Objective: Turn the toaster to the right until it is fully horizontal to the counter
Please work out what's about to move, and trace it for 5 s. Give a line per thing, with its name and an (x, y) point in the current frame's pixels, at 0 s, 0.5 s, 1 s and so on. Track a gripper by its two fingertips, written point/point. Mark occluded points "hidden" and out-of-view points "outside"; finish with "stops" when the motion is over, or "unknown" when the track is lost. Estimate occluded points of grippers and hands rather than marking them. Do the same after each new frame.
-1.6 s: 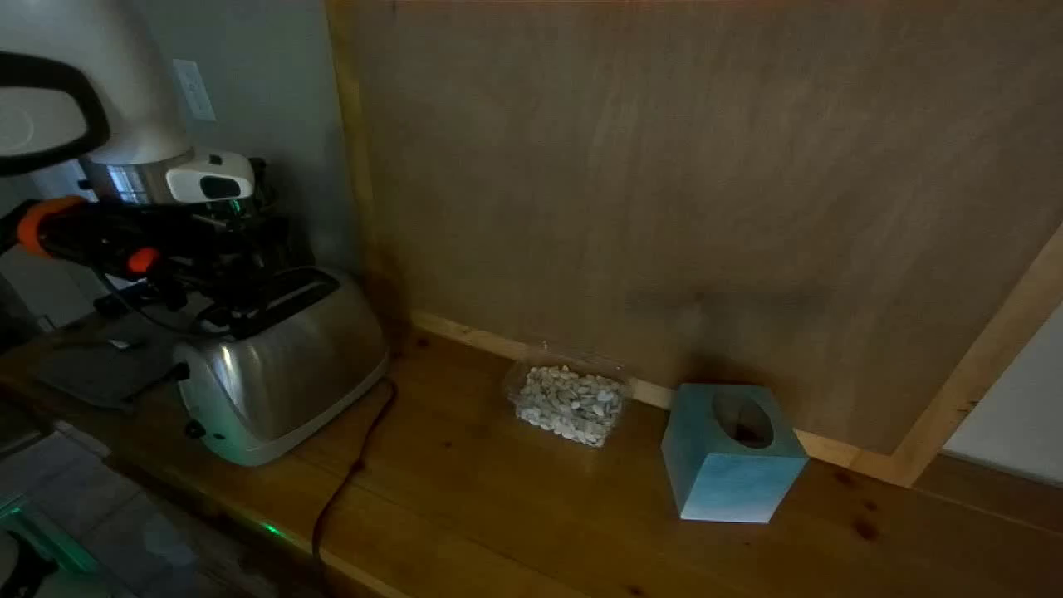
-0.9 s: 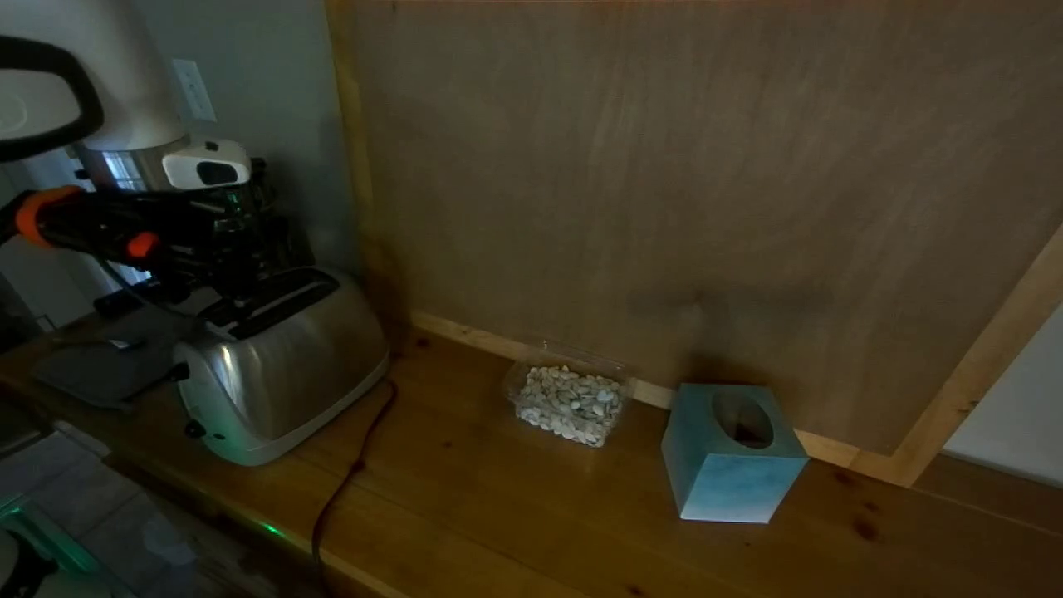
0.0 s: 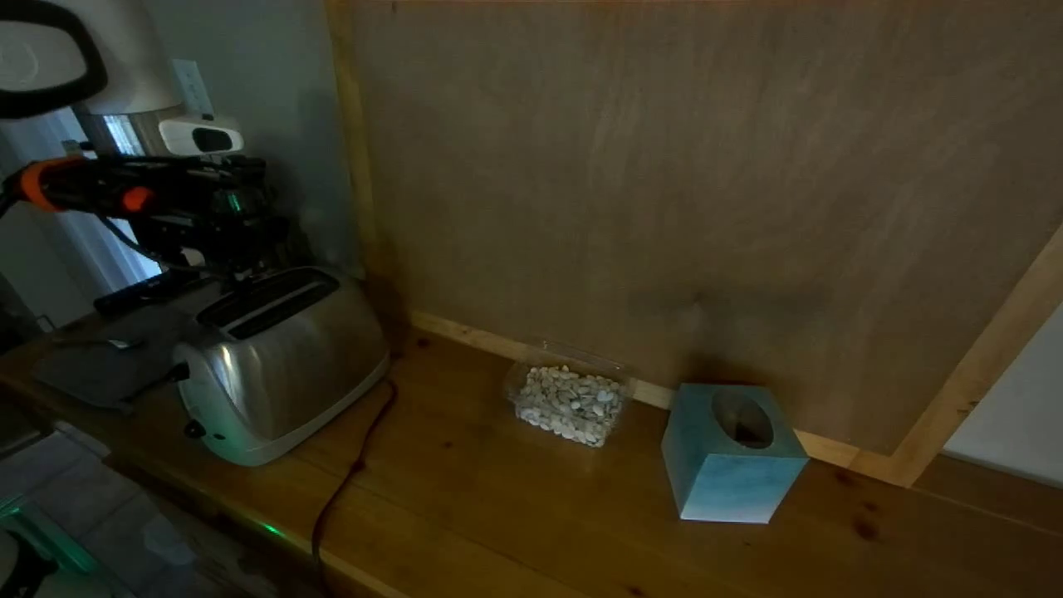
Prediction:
gripper: (244, 292)/(191, 281) (256, 298)/(206, 286) (288, 285)/(238, 279) (314, 297)/(263, 289) (334, 307)/(282, 298) (358, 318)/(307, 310) (360, 322)/(308, 314) (358, 323)/(308, 315) (335, 322)/(309, 318) stops

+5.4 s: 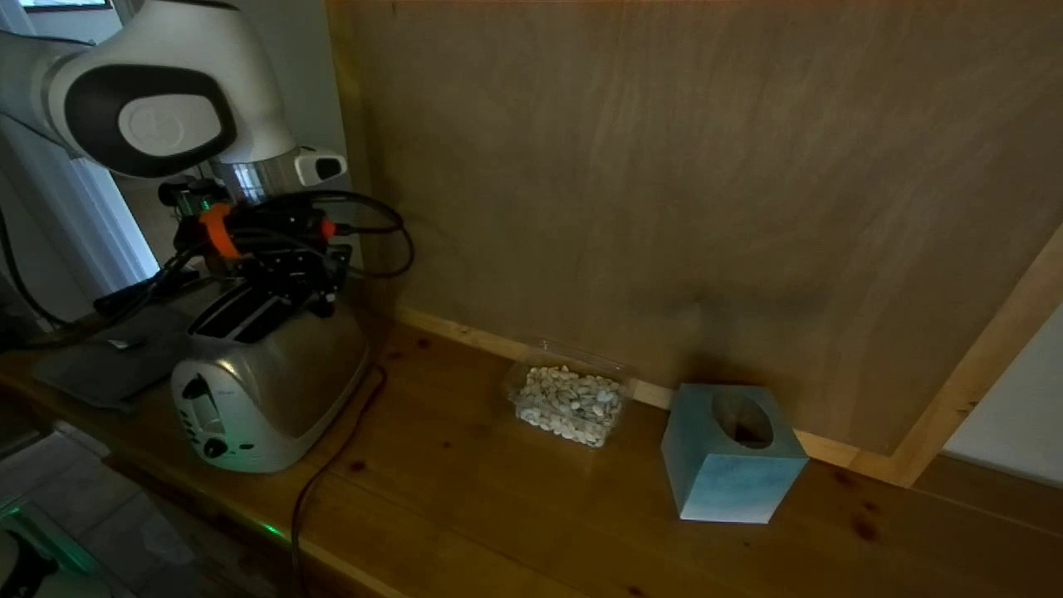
gripper: (329, 312)/(305, 314) (330, 304)/(306, 309) (330, 304)/(307, 309) (340, 293)/(287, 303) (339, 286)/(270, 294) (337, 304)/(268, 309) (325, 318)/(275, 321) (322, 322)/(295, 324) (322, 322)/(299, 325) (322, 313)/(299, 318) (317, 304)/(295, 311)

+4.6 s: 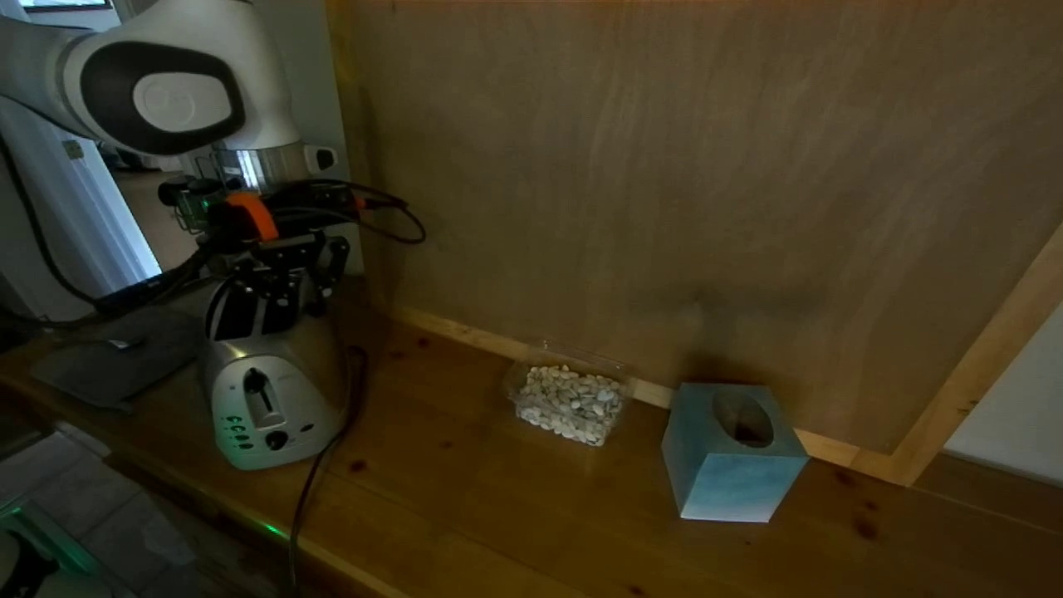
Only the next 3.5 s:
gripper: (322, 310)/(299, 316) (314, 304)/(292, 311) (301, 303)/(282, 311) (298, 301)/(282, 310) (301, 288)/(272, 304) (300, 246)/(239, 263) (295, 220)/(219, 231) (283, 210)/(203, 216)

